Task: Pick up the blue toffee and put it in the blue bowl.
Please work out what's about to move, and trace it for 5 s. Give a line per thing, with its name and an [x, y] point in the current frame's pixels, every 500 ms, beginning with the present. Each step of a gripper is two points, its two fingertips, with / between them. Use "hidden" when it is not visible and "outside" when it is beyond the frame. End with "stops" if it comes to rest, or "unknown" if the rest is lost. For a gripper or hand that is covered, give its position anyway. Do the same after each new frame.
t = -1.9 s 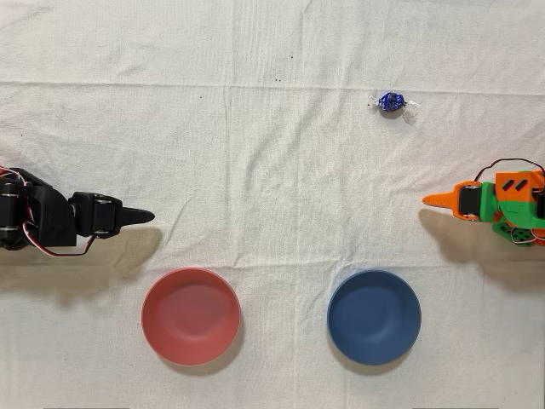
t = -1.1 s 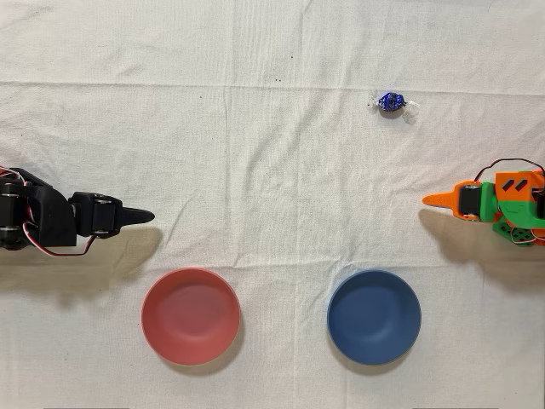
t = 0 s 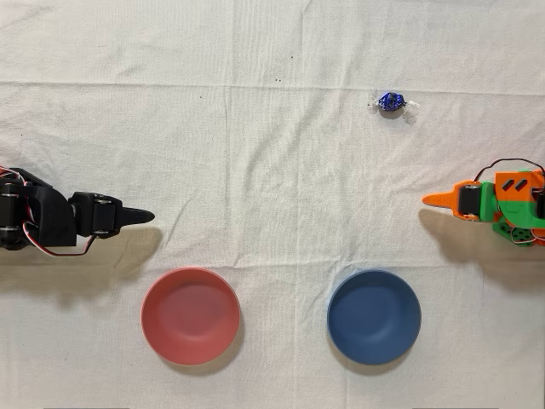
gripper: [417, 200]/[417, 200] [417, 200]/[417, 200] [418, 200]/[418, 200] [412, 183]/[412, 183] [412, 134]/[412, 134] [413, 98]/[413, 98] [412, 87]/[427, 113] [409, 92]/[426, 119] [392, 100]/[410, 123] [386, 100]/[404, 123] [382, 101]/[397, 118]

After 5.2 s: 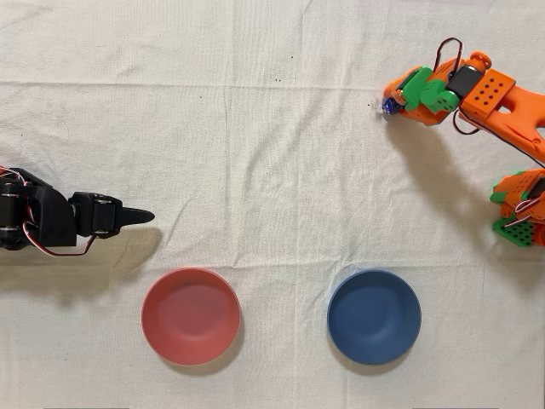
blue wrapped toffee: [393, 106] [393, 107] [395, 106] [390, 137] [388, 201] [388, 271] [382, 317] [366, 327] [353, 328] stops
gripper: [384, 99]/[396, 112] [385, 96]/[392, 104] [386, 91]/[394, 99] [381, 121]/[389, 126] [369, 211]/[377, 209] [377, 301]/[384, 294] [373, 326]/[380, 318] [371, 332]/[382, 320] [374, 328]/[399, 304] [367, 298]/[373, 292] [384, 228]/[384, 228]

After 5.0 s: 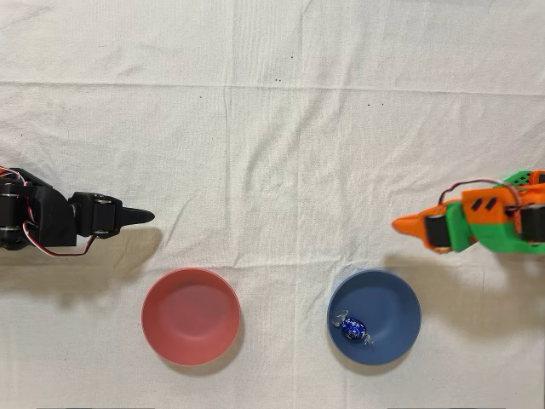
gripper: [384, 228]/[384, 228] [411, 206]/[411, 206] [413, 206]/[413, 206] [411, 205]/[412, 205] [416, 206]/[416, 206] stops

